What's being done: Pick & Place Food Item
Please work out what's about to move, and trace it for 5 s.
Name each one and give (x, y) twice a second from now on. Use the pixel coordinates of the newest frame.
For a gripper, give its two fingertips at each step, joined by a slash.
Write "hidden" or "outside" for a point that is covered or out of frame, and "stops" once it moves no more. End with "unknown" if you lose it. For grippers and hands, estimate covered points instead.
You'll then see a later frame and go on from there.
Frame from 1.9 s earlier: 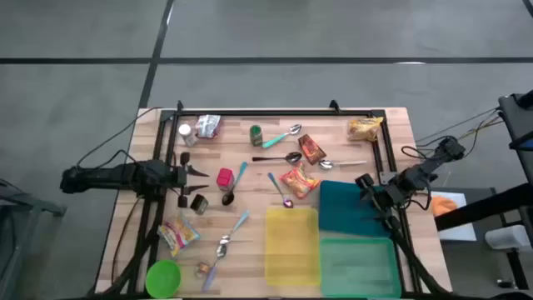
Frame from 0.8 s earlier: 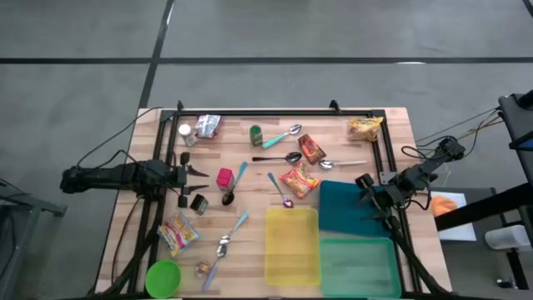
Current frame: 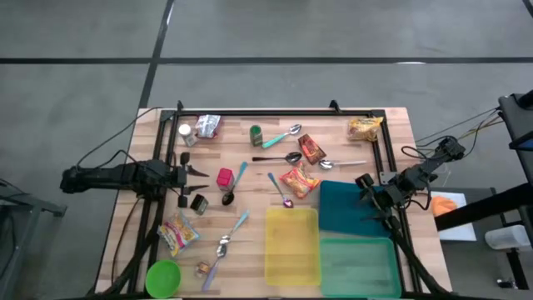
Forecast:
robot's right gripper: (360, 221)/(354, 211) (364, 218)/(357, 208) (365, 193)/(360, 182) (346, 170)/(349, 160) (349, 161)/(354, 153) (346, 160)/(353, 154) (353, 138)/(368, 131) (365, 129)/(380, 123) (352, 133)/(366, 127) (349, 136)/(360, 126) (351, 144)/(356, 130)

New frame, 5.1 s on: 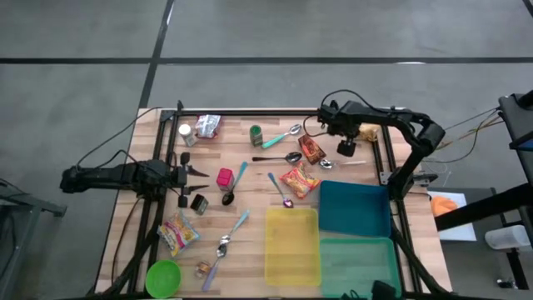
yellow snack bag: (364, 129) (364, 129) (365, 130) (365, 131) (366, 131) (368, 132) (365, 133) (356, 136) (342, 147) (339, 178) (360, 202)
robot's right gripper: (351, 143)/(354, 130) (353, 144)/(356, 130) (354, 145)/(357, 132) (354, 142)/(357, 134) (356, 137)/(356, 135) (356, 135)/(356, 135) (353, 136)/(353, 136) (344, 135)/(344, 135) (338, 144)/(338, 144) (339, 172)/(339, 172) (356, 194)/(356, 194)

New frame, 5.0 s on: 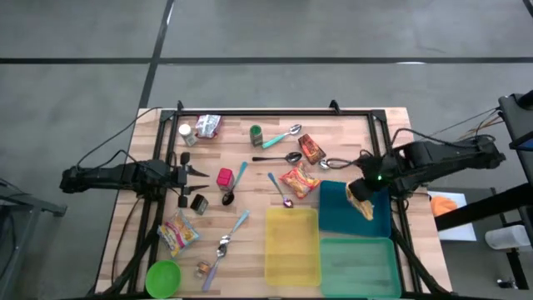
robot's right gripper: (356, 194)/(356, 194) (362, 200)/(362, 200) (362, 200)/(363, 200) (357, 202)/(366, 197) (352, 201)/(362, 195) (330, 182)/(338, 173) (305, 180)/(314, 170) (294, 186)/(303, 176) (298, 188)/(306, 179) (298, 191)/(306, 182) (301, 188)/(304, 184)

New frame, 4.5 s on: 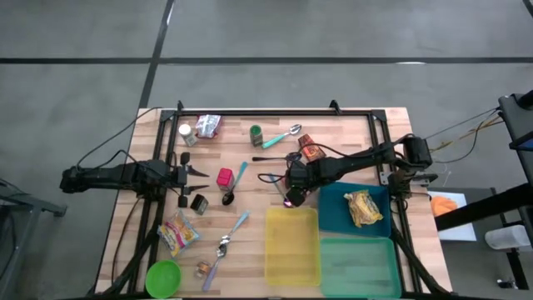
red-orange snack bag: (301, 181) (301, 181) (301, 181) (298, 178) (306, 183) (321, 194) (336, 204) stops
robot's right gripper: (298, 191)/(306, 182) (301, 188)/(304, 184) (302, 186)/(302, 186) (301, 183)/(302, 183) (304, 173)/(304, 173) (329, 187)/(329, 187) (345, 206)/(345, 206) (344, 208)/(344, 208) (339, 210)/(344, 206) (336, 210)/(345, 202) (333, 211)/(342, 200)

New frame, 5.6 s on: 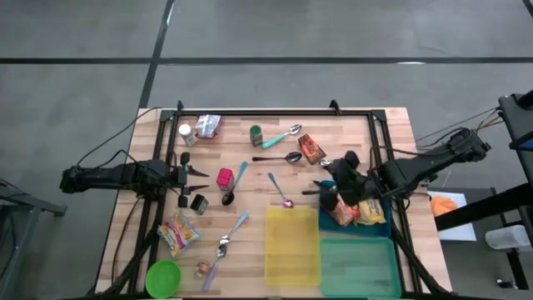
robot's left gripper: (209, 177)/(209, 186) (209, 177)/(209, 186) (209, 177)/(209, 186) (209, 177)/(209, 186) (209, 177)/(209, 186) (209, 177)/(209, 186) (209, 175)/(209, 184) (208, 167)/(209, 175) (217, 153)/(220, 160) (218, 142)/(224, 147) (217, 135)/(222, 140)
robot's right gripper: (313, 181)/(321, 167) (292, 160)/(297, 145) (303, 138)/(310, 124) (310, 139)/(316, 125) stops

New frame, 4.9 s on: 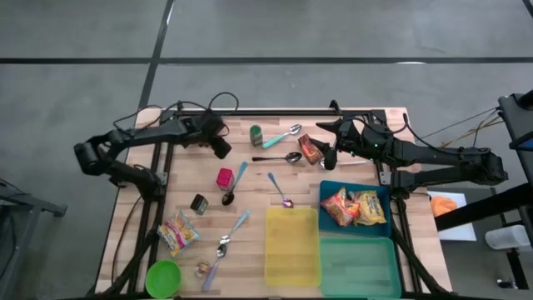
silver and purple snack bag: hidden hidden hidden hidden hidden (227, 137) (236, 143) (248, 160) (264, 167) (282, 172) (289, 173)
robot's left gripper: (217, 137)/(222, 142) (214, 133)/(219, 138) (211, 130)/(216, 135) (213, 137)/(215, 139) (218, 139)/(218, 139) (230, 147)/(230, 147) (245, 158)/(245, 158) (260, 172)/(260, 172) (276, 177)/(276, 177) (299, 180)/(299, 180) (301, 182)/(301, 182)

